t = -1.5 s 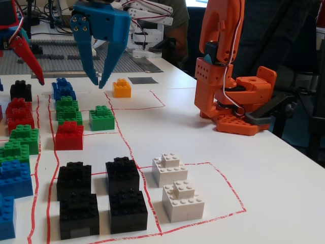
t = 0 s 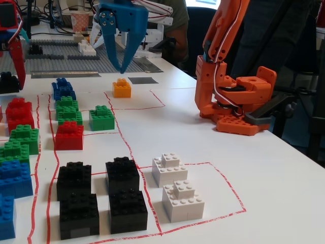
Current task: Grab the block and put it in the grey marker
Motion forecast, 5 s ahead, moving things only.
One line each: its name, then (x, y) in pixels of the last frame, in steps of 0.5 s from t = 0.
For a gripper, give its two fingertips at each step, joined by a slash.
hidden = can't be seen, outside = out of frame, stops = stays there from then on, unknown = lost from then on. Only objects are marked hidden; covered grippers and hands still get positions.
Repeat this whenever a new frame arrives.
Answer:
orange block: (122, 89) (122, 89) (122, 89) (122, 89) (122, 89) (122, 89) (116, 88) (111, 75) (114, 54) (135, 50) (146, 61)
gripper: (123, 74)/(123, 74) (141, 66)/(142, 62) (135, 69)/(138, 64) (139, 79)/(143, 74) (135, 80)/(142, 75) (136, 92)/(143, 87) (125, 96)/(130, 92) (120, 83)/(125, 80) (125, 62)/(124, 59) (149, 60)/(147, 57) (157, 72)/(155, 71)

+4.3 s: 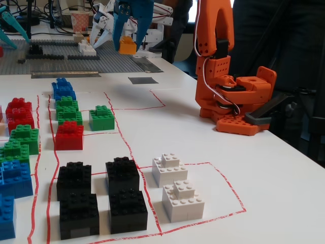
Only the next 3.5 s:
orange block: (127, 46) (147, 56) (146, 67) (145, 76) stops
gripper: (139, 57)/(138, 55) (154, 65)/(153, 62) (156, 76)/(155, 74) (158, 77)/(158, 74) (156, 53)/(156, 50) (132, 55)/(132, 55) (131, 88)/(131, 88) (124, 96)/(124, 96)

